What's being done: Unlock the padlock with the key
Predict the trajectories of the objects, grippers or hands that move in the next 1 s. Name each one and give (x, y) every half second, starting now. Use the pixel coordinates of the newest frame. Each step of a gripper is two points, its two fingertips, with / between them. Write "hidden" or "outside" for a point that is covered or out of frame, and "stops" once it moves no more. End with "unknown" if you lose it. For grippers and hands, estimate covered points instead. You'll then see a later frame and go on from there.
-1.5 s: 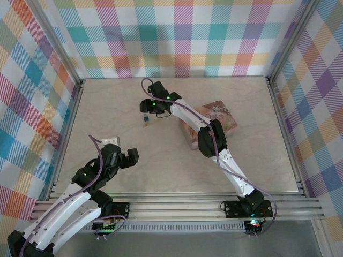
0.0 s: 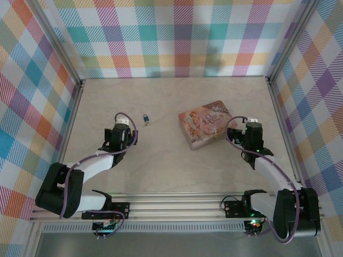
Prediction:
robot's left gripper: (112, 130)/(131, 131) (108, 131)/(126, 129) (110, 126)/(128, 125)
robot's right gripper: (232, 130)/(251, 132) (232, 130)/(250, 132) (231, 121)/(249, 123)

